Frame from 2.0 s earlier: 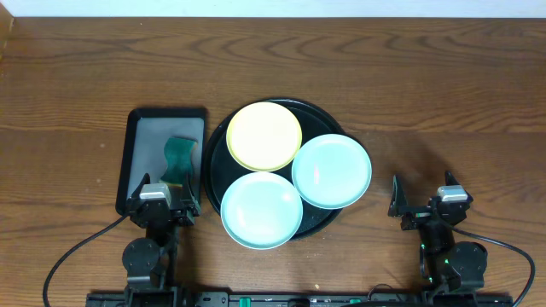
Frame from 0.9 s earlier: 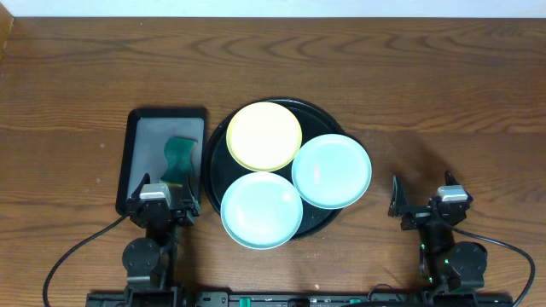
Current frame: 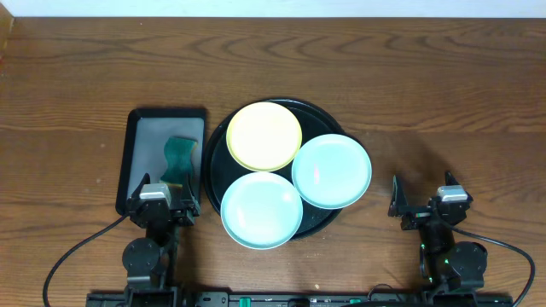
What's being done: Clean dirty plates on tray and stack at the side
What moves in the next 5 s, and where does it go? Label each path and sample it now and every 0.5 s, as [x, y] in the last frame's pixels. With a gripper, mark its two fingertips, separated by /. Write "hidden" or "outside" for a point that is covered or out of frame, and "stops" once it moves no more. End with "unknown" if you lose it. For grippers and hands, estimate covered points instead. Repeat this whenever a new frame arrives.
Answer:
robot's left gripper: [149, 176]/[185, 174] [149, 176]/[185, 174] [149, 176]/[185, 174] [149, 176]/[185, 174] [149, 176]/[185, 174] [149, 176]/[185, 174] [149, 176]/[185, 174] [158, 175]/[192, 173] [155, 185]/[191, 185] [154, 195]/[191, 187] [172, 201]/[207, 194]
robot's right gripper: [396, 177]/[443, 173] [396, 177]/[443, 173] [396, 177]/[443, 173] [396, 177]/[443, 173] [396, 177]/[443, 173] [396, 177]/[443, 173] [395, 177]/[442, 173] [396, 175]/[438, 175] [394, 181]/[437, 178] [395, 170]/[439, 168] [368, 178]/[396, 176]

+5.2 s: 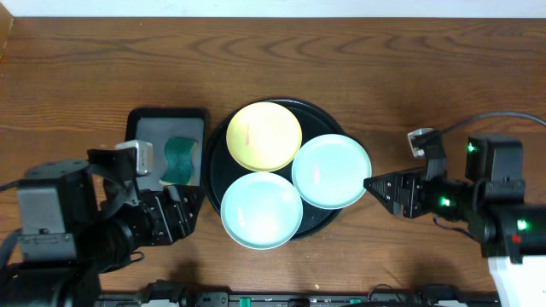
robot's left gripper: [171, 194]/[202, 190] [149, 179]/[188, 170] [128, 182]/[171, 171] [113, 180]/[157, 166] [108, 179]/[153, 164] [108, 179]/[152, 164] [108, 176]/[152, 161] [110, 174]/[153, 159] [114, 175]/[154, 162] [115, 164]/[154, 151] [109, 160]/[160, 144]
robot's right gripper: [365, 182]/[383, 178] [356, 159]/[382, 155] [347, 150]/[372, 143] [341, 135]/[364, 129] [322, 117]/[342, 110] [311, 124]/[333, 117] [313, 131]/[329, 125] [301, 139]/[312, 134] [296, 139]/[305, 136] [293, 133]/[302, 130] [284, 135]/[315, 124]

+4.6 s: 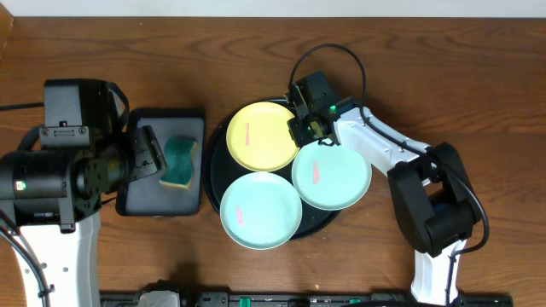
robot's left gripper: [115, 161]/[154, 149] [109, 160]/[160, 144] [110, 161]/[159, 146] [112, 160]/[157, 146] [113, 160]/[156, 147] [114, 162]/[156, 149] [114, 162]/[156, 149] [123, 154]/[157, 144] [143, 149]/[168, 144] [150, 140]/[174, 135] [156, 146]/[179, 141]
robot's right gripper: [293, 133]/[302, 129] [284, 135]/[316, 123] [292, 132]/[308, 126] [299, 130]/[302, 128] stops

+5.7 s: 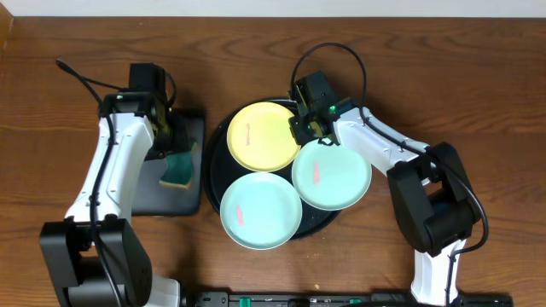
robot's left gripper: [160, 150]/[182, 145] [160, 148]/[182, 143] [160, 145]/[182, 140] [162, 145]/[183, 141] [164, 147]/[185, 142] [169, 154]/[187, 151] [169, 157]/[187, 153] [169, 158]/[187, 155] [170, 159]/[188, 156] [179, 161]/[180, 161] [170, 163]/[189, 159]

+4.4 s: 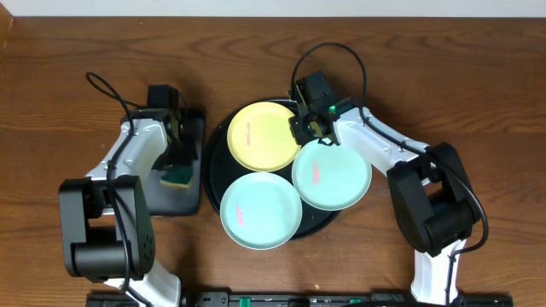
green and yellow sponge: [178, 162] [178, 162] [176, 164] [175, 165] [173, 160] [171, 157] [171, 157] [171, 155] [167, 152] [160, 149] [160, 149]
robot's left gripper: [176, 162]/[184, 160] [170, 162]/[189, 159] [174, 166]/[185, 164] [175, 168]/[177, 167] [168, 153]/[170, 153] [169, 154]/[171, 153] [169, 154]/[171, 153] [169, 152]/[171, 151] [163, 146]/[166, 146] [156, 143]/[158, 143] [156, 143]/[158, 143]

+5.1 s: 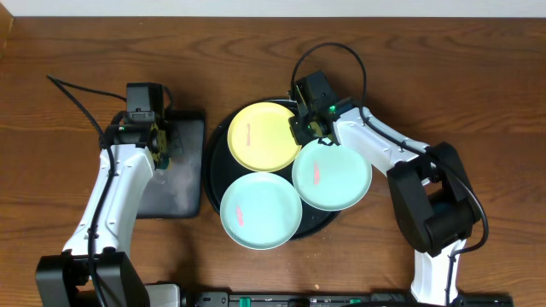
green and yellow sponge: [160, 149] [160, 148] [159, 147] [159, 145] [160, 142] [162, 138] [164, 135] [198, 134] [232, 134] [242, 133] [245, 135]
robot's left gripper: [156, 143]/[158, 143] [156, 141]/[158, 141] [155, 139]/[158, 139] [155, 137]/[158, 137] [155, 136]/[158, 136] [153, 129]/[156, 129] [163, 123]/[166, 122] [205, 119]/[208, 119] [238, 130]/[241, 129] [242, 125]/[245, 125] [244, 127]/[246, 127]

